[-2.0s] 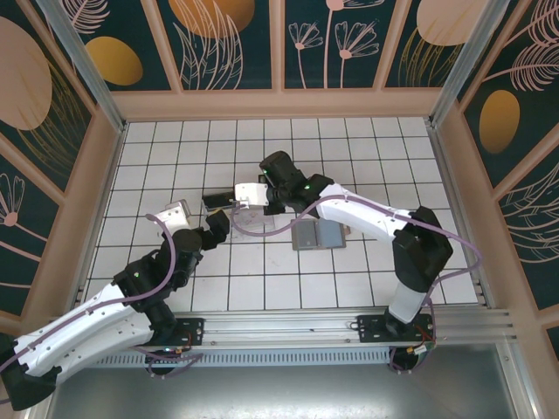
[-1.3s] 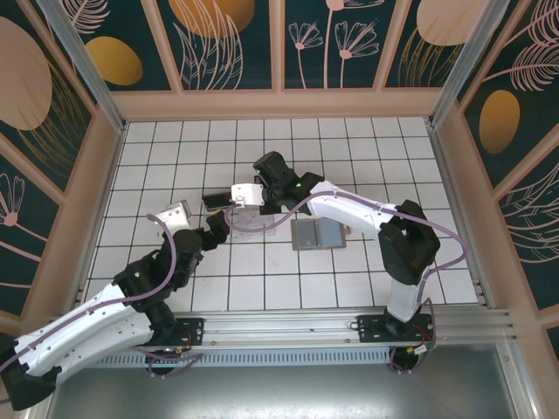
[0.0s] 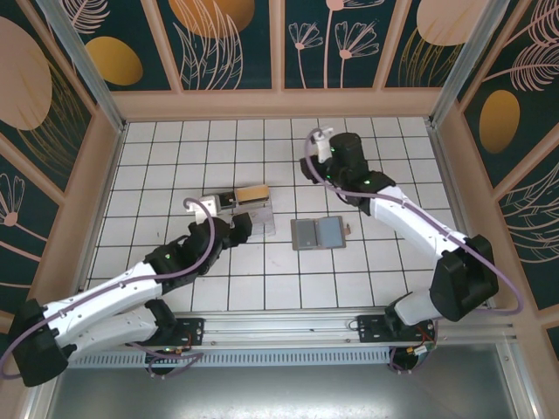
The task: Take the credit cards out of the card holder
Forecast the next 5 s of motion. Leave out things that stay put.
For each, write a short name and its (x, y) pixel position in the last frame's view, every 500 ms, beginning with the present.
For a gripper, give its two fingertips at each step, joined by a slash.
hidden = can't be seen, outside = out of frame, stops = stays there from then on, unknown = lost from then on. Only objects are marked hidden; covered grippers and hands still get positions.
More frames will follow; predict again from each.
robot's left gripper: (213, 220)/(243, 216) (259, 220)/(279, 217) (287, 229)/(301, 227) (298, 234)/(310, 232) (295, 233)/(308, 232) (294, 233)/(307, 232) (291, 234)/(304, 232) (292, 235)/(305, 234) (296, 235)/(311, 233) (304, 232)/(321, 231) (318, 227)/(332, 227)
robot's right gripper: (304, 160)/(315, 156) (332, 215)/(339, 217) (338, 233)/(346, 236) (336, 237)/(341, 239) stops

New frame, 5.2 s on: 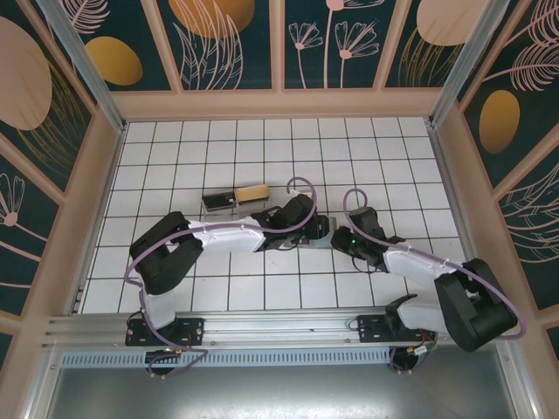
black credit card: (300, 232) (300, 232) (300, 232) (301, 232) (302, 232) (308, 231) (308, 230) (311, 230) (326, 228) (325, 208) (280, 188)
robot's left gripper: (312, 224)/(325, 224) (292, 227)/(292, 227) (290, 232)/(291, 232) (291, 232)/(292, 232) (291, 232)/(291, 232) (290, 232)/(291, 232) (291, 231)/(292, 231) (291, 231)/(292, 231) (291, 231)/(292, 231) (275, 208)/(303, 204) (217, 211)/(247, 202)
robot's right gripper: (335, 239)/(341, 241) (324, 228)/(329, 230) (313, 230)/(316, 231) (310, 231)/(313, 233) (309, 232)/(310, 233) (318, 232)/(319, 232) (313, 233)/(316, 234) (317, 233)/(318, 233) (335, 232)/(335, 233) (338, 214)/(338, 214) (288, 190)/(288, 190)

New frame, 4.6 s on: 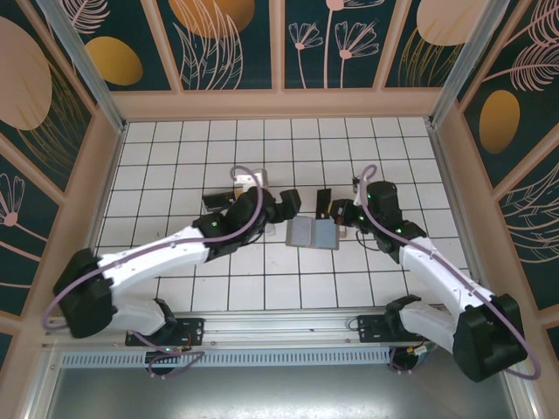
black credit card: (323, 203) (270, 184) (227, 178) (218, 201) hidden hidden hidden (218, 201) stops
robot's left gripper: (264, 200)/(293, 195) (207, 215)/(237, 205) (187, 228)/(215, 217) (173, 235)/(199, 221) (169, 237)/(195, 223) (169, 237)/(196, 223) (170, 239)/(197, 225) (178, 237)/(205, 224) (226, 229)/(253, 224) (277, 230)/(296, 228) (291, 232)/(306, 231)
robot's right gripper: (330, 207)/(331, 207) (279, 188)/(280, 188) (238, 178)/(238, 177) (225, 198)/(225, 197) (226, 197)/(226, 196) (225, 202)/(225, 201) (226, 202)/(226, 196) (248, 185)/(251, 179) (315, 184)/(320, 183) (336, 227)/(343, 230) (335, 235)/(341, 238)

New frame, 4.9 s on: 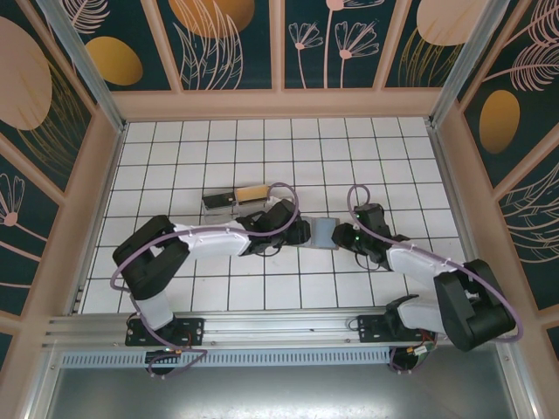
robot's left gripper: (289, 232)/(305, 231) (292, 233)/(307, 232) (291, 233)/(305, 232) (295, 234)/(312, 233) (297, 233)/(315, 232) (291, 231)/(310, 230) (289, 232)/(308, 231) (296, 233)/(316, 232) (299, 234)/(319, 233) (292, 229)/(313, 227) (290, 230)/(310, 228)

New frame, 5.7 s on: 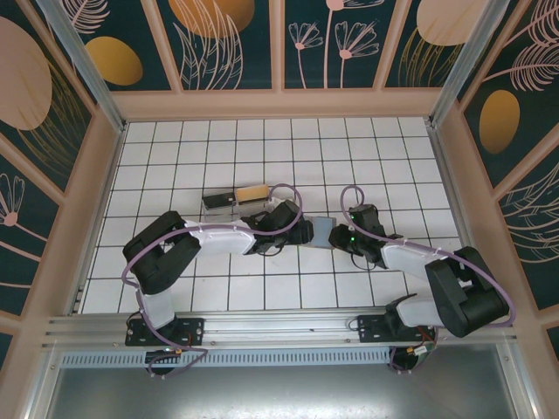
robot's left gripper: (287, 232)/(307, 230) (290, 233)/(310, 232) (291, 233)/(317, 231) (292, 232)/(319, 232) (293, 230)/(319, 229) (292, 228)/(317, 228) (287, 227)/(291, 227) stops
robot's right gripper: (332, 237)/(336, 238) (332, 237)/(336, 238) (332, 236)/(336, 238) (331, 236)/(336, 238) (332, 236)/(337, 238) (334, 229)/(338, 230) (315, 227)/(316, 227) (309, 229)/(311, 230) stops

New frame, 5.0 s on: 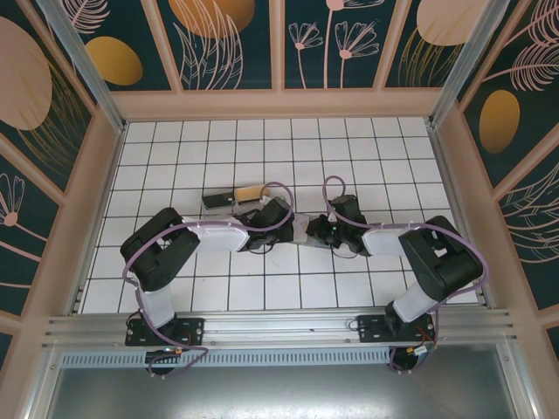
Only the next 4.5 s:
pale pink credit card: (300, 229) (303, 229) (305, 229) (314, 228) (324, 226) (323, 222) (291, 212) (260, 204) (248, 212) hidden
robot's left gripper: (287, 230)/(289, 230) (286, 230)/(288, 230) (287, 230)/(288, 230) (288, 229)/(289, 229) (288, 229)/(288, 229) (281, 222)/(297, 220) (256, 202)/(284, 199) (207, 206)/(235, 199) (192, 216)/(219, 208) (188, 218)/(215, 209)
robot's right gripper: (307, 230)/(309, 232) (310, 231)/(311, 231) (312, 231)/(315, 233) (313, 230)/(313, 231) (330, 231)/(330, 231) (339, 225)/(339, 225) (318, 203)/(319, 202) (275, 209)/(275, 209) (258, 217)/(258, 216) (261, 216)/(260, 215)

